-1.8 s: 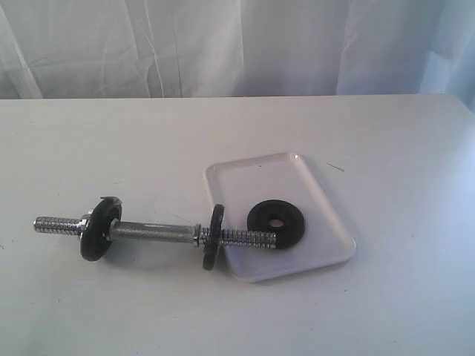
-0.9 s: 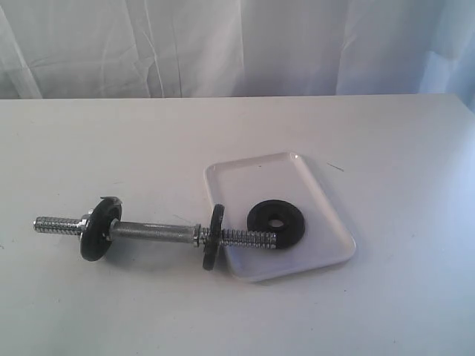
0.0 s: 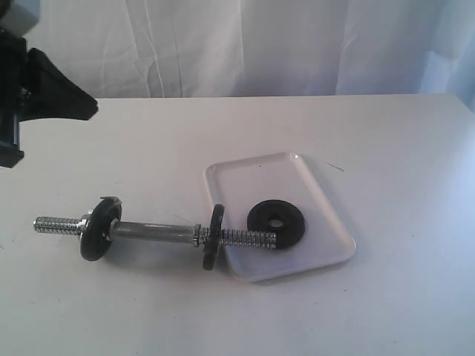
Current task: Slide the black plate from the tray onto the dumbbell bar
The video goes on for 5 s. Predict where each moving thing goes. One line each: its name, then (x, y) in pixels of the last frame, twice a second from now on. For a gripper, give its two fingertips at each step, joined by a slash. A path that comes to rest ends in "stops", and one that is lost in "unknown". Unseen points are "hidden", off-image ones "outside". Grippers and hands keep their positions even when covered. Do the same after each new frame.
chrome dumbbell bar with plates: (154, 232) (154, 232) (154, 232) (154, 232) (154, 232) (154, 232) (152, 231) (153, 224) (159, 206) (160, 198) (152, 185)
robot's left gripper: (90, 108)/(91, 113) (154, 153)/(151, 196) (168, 178)/(164, 219) (173, 212)/(169, 251) (182, 230)/(177, 269) (183, 230)/(179, 267) (182, 238)/(180, 259) (179, 226)/(178, 247) (184, 198)/(185, 220) (184, 195)/(187, 216) (181, 169)/(188, 190)

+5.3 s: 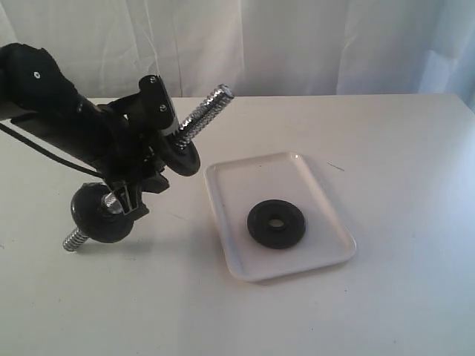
chrome dumbbell bar with plates: (140, 179) (131, 180) (131, 179) (110, 173) (105, 179) stops
robot's left gripper: (162, 166)/(171, 184) (152, 167)/(161, 185) (151, 166)/(160, 184) (131, 160)/(141, 177) (126, 167)/(135, 184) stops
robot's right gripper: outside outside (373, 79)/(378, 78) (295, 163)/(348, 155) (271, 177)/(327, 169) (265, 178)/(319, 169) (252, 189)/(297, 159) (252, 206)/(291, 174) (252, 224)/(290, 193) (251, 230)/(289, 199) (252, 238)/(289, 207)

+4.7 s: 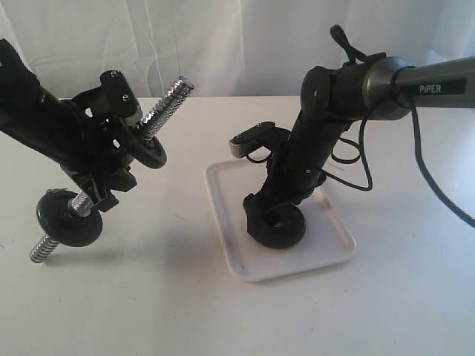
robot's right gripper: (252, 234)/(289, 203) (249, 242)/(285, 210) (251, 246)/(286, 211) (263, 249)/(299, 214) (264, 249)/(300, 214) (263, 252)/(298, 214) (261, 257)/(296, 215) (260, 255)/(295, 213) (256, 248)/(290, 208) (256, 250)/(291, 209) (258, 250)/(291, 213)

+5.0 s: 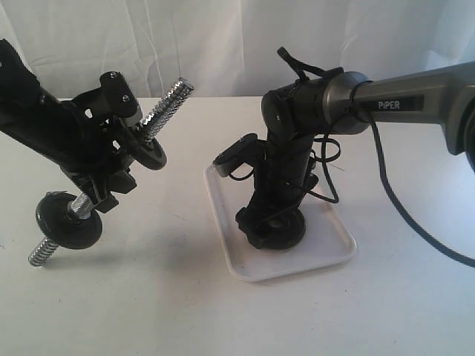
chrome dumbbell bar with plates: (106, 179) (106, 179) (106, 179) (105, 183) (120, 188) (128, 189) (130, 191) (133, 196) (138, 200) (139, 201) (139, 194)
black weight plate: (277, 225) (279, 226) (299, 208) (282, 130) (259, 90) (249, 74) (253, 78) (246, 87) (236, 97) (234, 101) (231, 101)
robot's left gripper: (125, 167)/(135, 183) (125, 167)/(135, 183) (125, 167)/(135, 183) (125, 170)/(134, 187) (136, 180)/(145, 196) (151, 178)/(158, 195) (152, 183)/(157, 200) (161, 191)/(164, 210) (164, 194)/(167, 213) (164, 194)/(167, 214) (164, 185)/(168, 204)
robot's right gripper: (258, 250)/(291, 213) (259, 252)/(294, 216) (267, 219)/(311, 198) (255, 124)/(293, 131) (237, 84)/(268, 94) (228, 62)/(258, 79) (230, 63)/(266, 88) (221, 64)/(261, 98) (205, 73)/(249, 106) (199, 82)/(246, 113) (197, 81)/(244, 112)

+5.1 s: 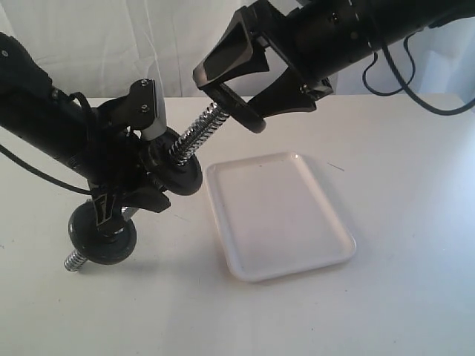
chrome dumbbell bar with plates: (139, 193) (143, 188) (144, 188) (145, 188) (144, 188) (142, 188) (141, 193) (116, 194) (127, 200) (150, 200) (154, 200)
black weight plate: (230, 102) (229, 93) (218, 104) (207, 115) (197, 127) (187, 139) (184, 154) (155, 142) (148, 139) (150, 145) (150, 148)
robot's left gripper: (164, 185)/(168, 204) (166, 178)/(172, 197) (167, 178)/(173, 197) (169, 179)/(174, 197) (168, 177)/(174, 195) (165, 172)/(171, 191) (165, 179)/(172, 196) (138, 176)/(152, 186) (140, 180)/(159, 180) (154, 187)/(171, 178) (158, 189)/(175, 178)
robot's right gripper: (197, 82)/(243, 112) (196, 76)/(241, 103) (182, 96)/(231, 113) (180, 98)/(230, 112) (181, 99)/(232, 110) (193, 90)/(240, 89) (284, 54)/(284, 54) (302, 96)/(303, 96) (333, 151)/(333, 151) (370, 166)/(371, 166) (383, 172)/(383, 172)

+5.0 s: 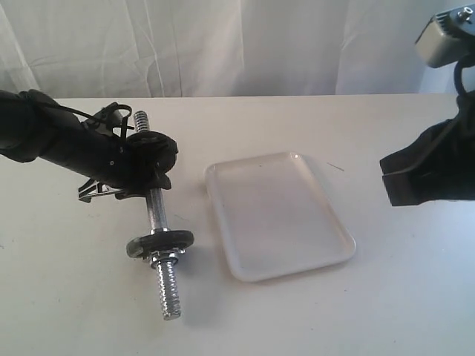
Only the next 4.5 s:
chrome dumbbell bar with plates: (154, 200) (157, 211) (171, 209) (196, 205) (187, 206) (183, 206) stops
black weight plate: (150, 148) (155, 166) (165, 165) (189, 161) (181, 162) (177, 162) stops
robot's left gripper: (158, 189)/(175, 178) (163, 206)/(179, 192) (163, 199)/(193, 170) (168, 197)/(193, 172) (179, 187)/(180, 185) (176, 188)/(178, 186) (175, 184)/(177, 183) (168, 169)/(170, 168) (103, 65)/(106, 65) (24, 143)/(27, 144)
robot's right gripper: (383, 172)/(383, 172) (384, 180)/(384, 180) (386, 180)/(387, 180) (387, 180)/(387, 180) (387, 181)/(387, 181) (387, 181)/(387, 181) (388, 182)/(388, 182) (389, 184)/(389, 184) (389, 179)/(389, 179) (383, 187)/(383, 187)

